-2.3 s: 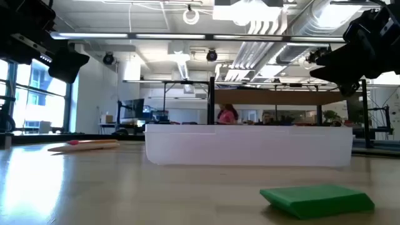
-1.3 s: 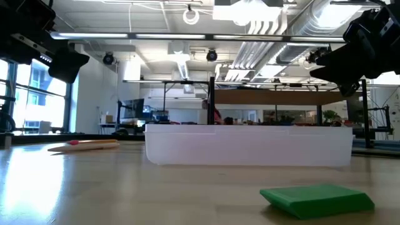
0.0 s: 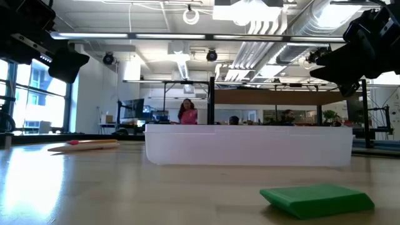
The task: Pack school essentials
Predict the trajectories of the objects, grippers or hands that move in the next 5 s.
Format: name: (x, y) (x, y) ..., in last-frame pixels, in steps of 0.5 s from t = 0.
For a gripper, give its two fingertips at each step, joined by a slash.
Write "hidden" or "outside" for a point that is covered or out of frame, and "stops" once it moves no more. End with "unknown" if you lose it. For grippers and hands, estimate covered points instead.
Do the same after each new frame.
robot's left gripper: (85, 53)/(34, 17) (86, 53)/(33, 18) (85, 53)/(34, 17) (85, 54)/(34, 16) (85, 54)/(34, 16) (86, 54)/(35, 17) (89, 56)/(44, 20) stops
robot's right gripper: (315, 64)/(309, 75) (315, 64)/(309, 74) (308, 57)/(305, 66) (318, 54)/(319, 62) (337, 91)/(342, 96) (339, 116)/(346, 118) (332, 130)/(338, 131) (336, 149)/(341, 148) (341, 158)/(345, 156) (344, 158)/(345, 158) (342, 156)/(342, 156)

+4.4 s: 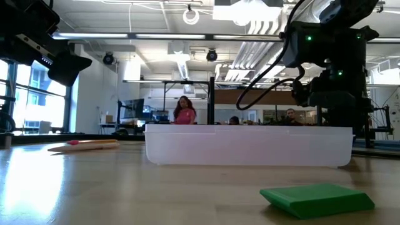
black pencil with orange eraser cap: hidden hidden hidden (291, 104) (248, 76) (243, 92) (244, 111) (245, 160) stops
robot's left gripper: (88, 57)/(44, 20) (88, 57)/(44, 19) (88, 57)/(44, 19) (89, 57)/(45, 20) (89, 57)/(45, 20) (91, 59)/(52, 23) (92, 59)/(52, 23) (92, 59)/(53, 23) (105, 45)/(85, 11) (106, 52)/(109, 33) (91, 81)/(110, 74)
robot's right gripper: (344, 158)/(345, 158) (345, 158)/(345, 158) (336, 145)/(336, 145) (287, 100)/(287, 100) (229, 58)/(229, 58) (234, 96)/(235, 97) (240, 114)/(240, 115) (241, 102)/(241, 108) (251, 65)/(251, 69) (255, 59)/(256, 62) (255, 61)/(256, 64)

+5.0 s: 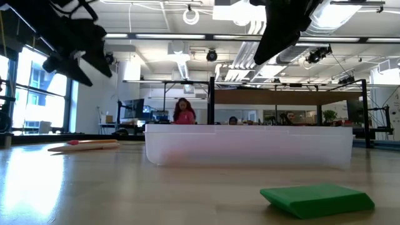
yellow pencil with pink eraser cap: (92, 142) (92, 142) (92, 142) (92, 142) (92, 142) (92, 142) (95, 142) (97, 142) (100, 142) (108, 136) (130, 119)
robot's left gripper: (91, 81)/(110, 74) (76, 109)/(100, 109) (67, 122)/(94, 126) (69, 130)/(97, 135) (68, 135)/(91, 141) (71, 137)/(90, 141) (76, 139)/(87, 141) (81, 140)/(84, 141) (82, 140)/(82, 140) (90, 135)/(90, 135) (117, 116)/(117, 116)
robot's right gripper: (255, 61)/(256, 64) (255, 61)/(257, 64) (255, 61)/(257, 64) (258, 63)/(259, 66) (259, 64)/(260, 67) (260, 65)/(261, 67) (263, 64)/(264, 68) (264, 64)/(265, 68) (264, 64)/(265, 68) (264, 64)/(265, 68) (263, 44)/(265, 48)

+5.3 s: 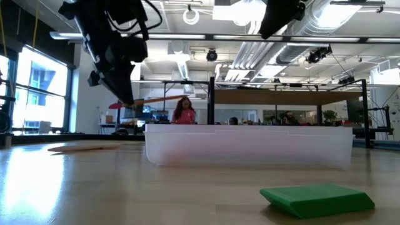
yellow pencil with pink eraser cap: (149, 101) (166, 75) (190, 69) (213, 77) (217, 96) (221, 102) hidden hidden hidden hidden hidden
robot's left gripper: (129, 100)/(130, 100) (145, 77)/(145, 76) (163, 79)/(163, 79) (185, 90)/(185, 89) (185, 110)/(185, 109) (191, 106)/(192, 105) (195, 106)/(195, 105) (193, 106)/(195, 100) (180, 70)/(180, 61) (145, 75)/(144, 69) (133, 100)/(132, 95)
robot's right gripper: (261, 34)/(263, 38) (258, 28)/(260, 32) (250, 11)/(253, 16) (250, 12)/(253, 17) (252, 13)/(254, 18) (252, 13)/(254, 18) (253, 14)/(255, 19) (255, 16)/(258, 20) (256, 17)/(259, 21) (274, 34)/(274, 38) (277, 8)/(270, 23)

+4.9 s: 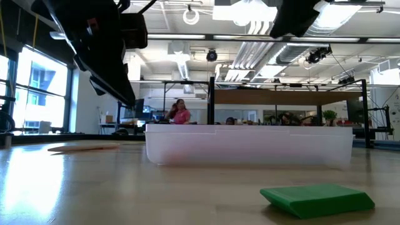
robot's left gripper: (133, 100)/(132, 95) (134, 100)/(134, 95) (140, 103)/(140, 99) (140, 103)/(141, 99) (140, 103)/(141, 99) (140, 103)/(141, 99) (140, 103)/(141, 99) (130, 109)/(129, 105) stops
robot's right gripper: (277, 25)/(273, 36) outside/(244, 2) outside/(230, 15) (324, 54)/(255, 87) (372, 185)/(276, 173) (362, 212)/(286, 194) (319, 96)/(263, 112) (307, 103)/(258, 122) (341, 173)/(276, 167) outside/(292, 199) outside/(310, 203)

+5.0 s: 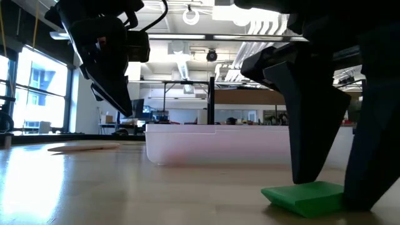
green eraser: (311, 198) (311, 198) (306, 176) (288, 146) (218, 84) (211, 109) hidden hidden hidden hidden hidden
robot's left gripper: (129, 110)/(129, 106) (128, 110)/(128, 106) (128, 110)/(128, 106) (129, 110)/(128, 106) (129, 110)/(127, 107) (129, 110)/(127, 107) (130, 110)/(128, 107) (142, 110)/(139, 108) (167, 94)/(173, 90) (171, 80)/(179, 77) (172, 112)/(180, 110)
robot's right gripper: outside/(310, 203) outside outside (313, 150)/(299, 147) (230, 87)/(228, 87) (220, 110)/(220, 111) (223, 108)/(220, 111) (237, 68)/(234, 70) (247, 22)/(247, 26) stops

